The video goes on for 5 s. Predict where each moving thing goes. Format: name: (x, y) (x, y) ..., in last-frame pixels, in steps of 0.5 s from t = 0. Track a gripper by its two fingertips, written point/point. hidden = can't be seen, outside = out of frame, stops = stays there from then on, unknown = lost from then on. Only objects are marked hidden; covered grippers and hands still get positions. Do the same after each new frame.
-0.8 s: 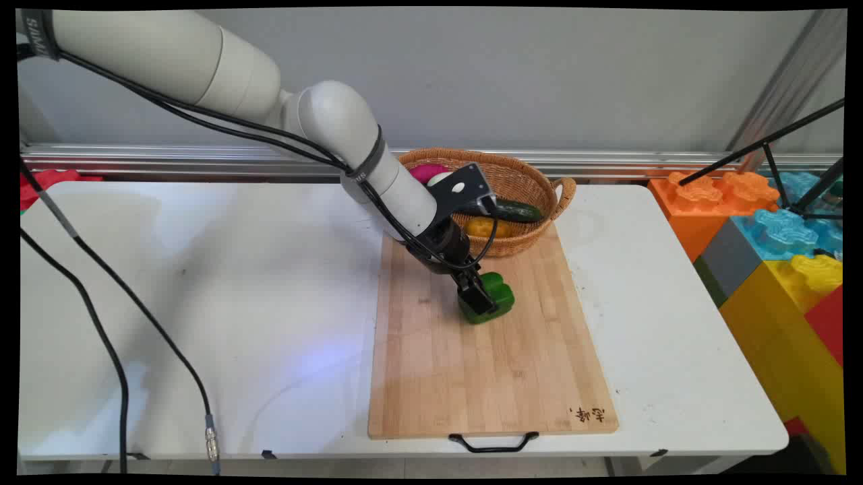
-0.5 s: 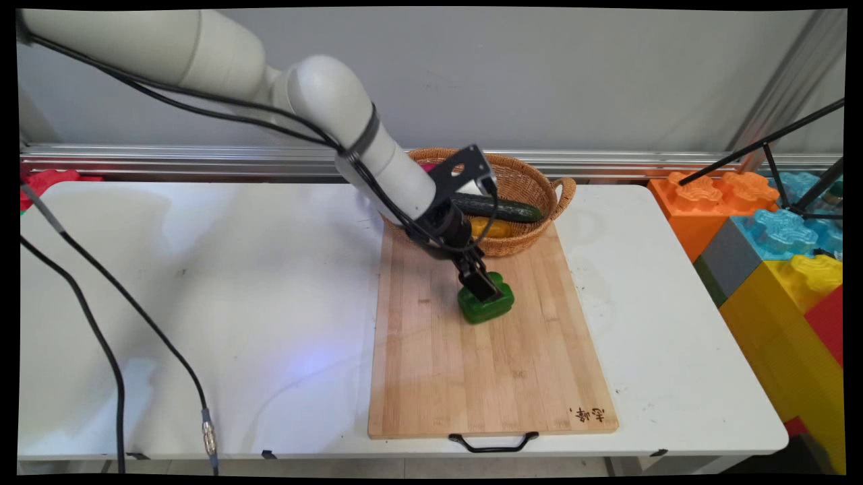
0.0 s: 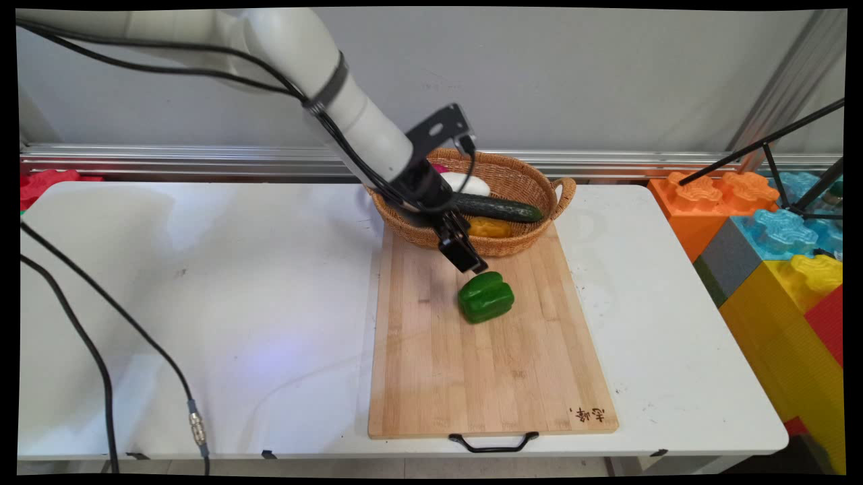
yellow potato: (489, 230) (489, 230) (489, 230) (489, 230) (489, 230) (488, 230) (485, 227) (487, 219) (496, 198) (497, 185) (490, 228)
black robot gripper: (468, 268)/(481, 265) (441, 238)/(456, 239) (427, 209)/(442, 212) (423, 198)/(437, 199) (451, 201)/(455, 193) (484, 222)/(479, 212) (492, 231)/(484, 217) (498, 227)/(488, 211) (508, 205)/(499, 191) (510, 193)/(501, 178) (504, 240)/(496, 221)

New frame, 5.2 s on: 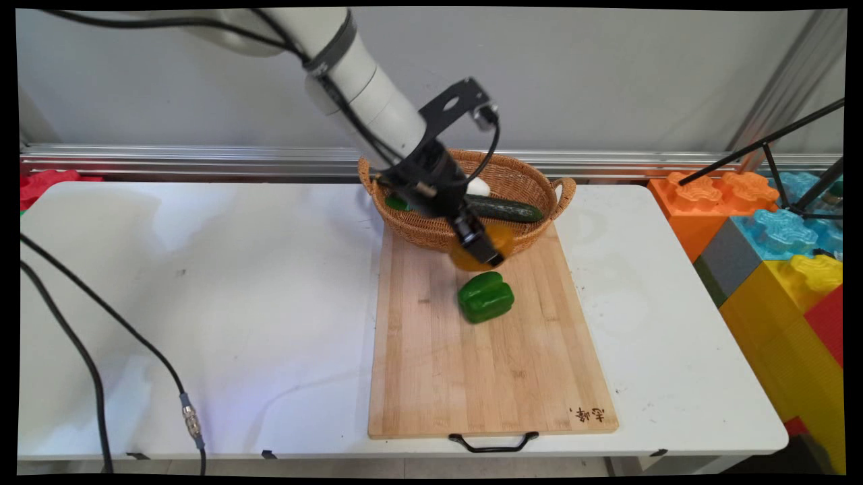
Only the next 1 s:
yellow potato: (481, 247) (439, 265) (427, 279)
black robot gripper: (495, 261)/(487, 240) (445, 280)/(443, 258) (431, 294)/(429, 272)

